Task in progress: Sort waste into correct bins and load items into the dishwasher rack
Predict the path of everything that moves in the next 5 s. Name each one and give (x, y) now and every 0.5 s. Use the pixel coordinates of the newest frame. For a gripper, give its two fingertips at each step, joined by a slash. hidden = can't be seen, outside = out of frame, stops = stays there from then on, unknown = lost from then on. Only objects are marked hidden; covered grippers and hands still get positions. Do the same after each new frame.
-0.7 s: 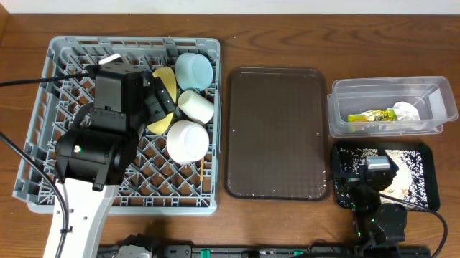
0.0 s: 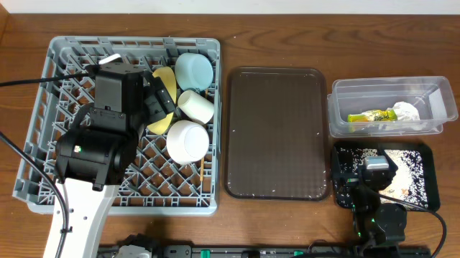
robot's left gripper: (128, 90)/(167, 76) (128, 90)/(167, 76) (113, 99)/(154, 84) (88, 155)/(129, 145) (91, 175)/(126, 163) (80, 140)/(114, 134) (104, 141)/(134, 133) (116, 144)/(152, 140) (119, 139)/(157, 139) (121, 141)/(159, 141) (124, 141)/(161, 142)

